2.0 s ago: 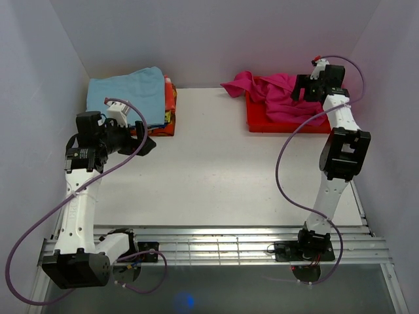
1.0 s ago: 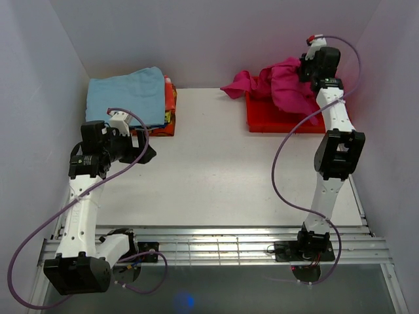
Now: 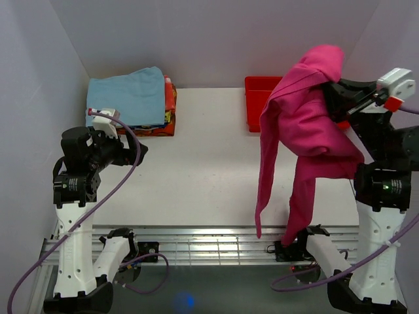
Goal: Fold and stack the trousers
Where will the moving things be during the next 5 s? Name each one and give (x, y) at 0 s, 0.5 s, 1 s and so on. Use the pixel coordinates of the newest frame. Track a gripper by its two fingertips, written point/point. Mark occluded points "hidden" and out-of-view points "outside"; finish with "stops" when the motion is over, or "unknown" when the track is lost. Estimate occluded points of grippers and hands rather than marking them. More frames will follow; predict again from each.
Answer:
pink trousers: (306, 131) (276, 157) (245, 183) (244, 184) (244, 184) (245, 182) (248, 174) (242, 148) (215, 160) (203, 168) (208, 171)
robot's left gripper: (124, 144)/(147, 147) (132, 146)/(153, 155) (150, 147)/(163, 161) (190, 140)/(201, 149) (198, 140)/(208, 143) (205, 152)/(205, 152) (198, 134)/(198, 134) (169, 135)/(169, 135) (139, 157)/(139, 157) (123, 161)/(133, 160) (129, 153)/(148, 153)
robot's right gripper: (321, 72)/(322, 71) (262, 131)/(263, 131) (239, 147)/(254, 137) (255, 161)/(270, 154) (256, 163)/(267, 156) (261, 148)/(261, 148) (269, 127)/(269, 127) (256, 79)/(256, 79) (171, 114)/(171, 114) (175, 120)/(186, 103) (234, 133)/(244, 123)

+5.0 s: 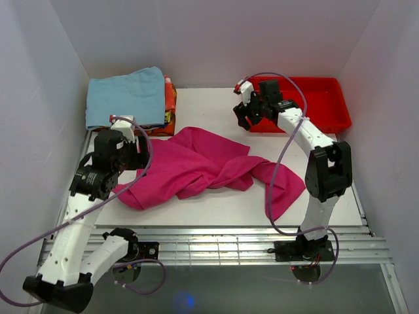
pink trousers: (208, 171) (208, 171) (208, 171) (210, 172) (219, 170) (223, 169) (223, 169) (221, 168) (217, 166) (218, 169) (220, 171)
robot's left gripper: (129, 154)/(149, 155) (126, 153)/(144, 152) (135, 151)/(151, 149) (141, 149)/(141, 149) (121, 146)/(121, 146) (111, 139)/(115, 139) (111, 146)/(126, 146) (124, 186)/(138, 187) (124, 185)/(137, 189) (125, 187)/(125, 187) (110, 183)/(110, 183)
robot's right gripper: (238, 124)/(248, 114) (231, 148)/(239, 139) (232, 149)/(233, 149) (251, 148)/(251, 148) (316, 144)/(316, 144) (337, 165)/(349, 155) (296, 183)/(305, 167) (275, 214)/(280, 196) (272, 212)/(273, 205) (293, 170)/(293, 169) (325, 139)/(325, 138)

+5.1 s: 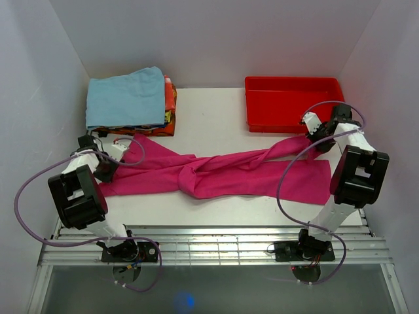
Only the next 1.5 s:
robot's left gripper: (110, 181)/(110, 181) (111, 181)/(114, 182) (112, 181)/(118, 183) (114, 179)/(115, 179)
robot's right gripper: (317, 150)/(319, 149) (341, 163)/(355, 146) (316, 213)/(318, 193) (335, 164)/(335, 163)

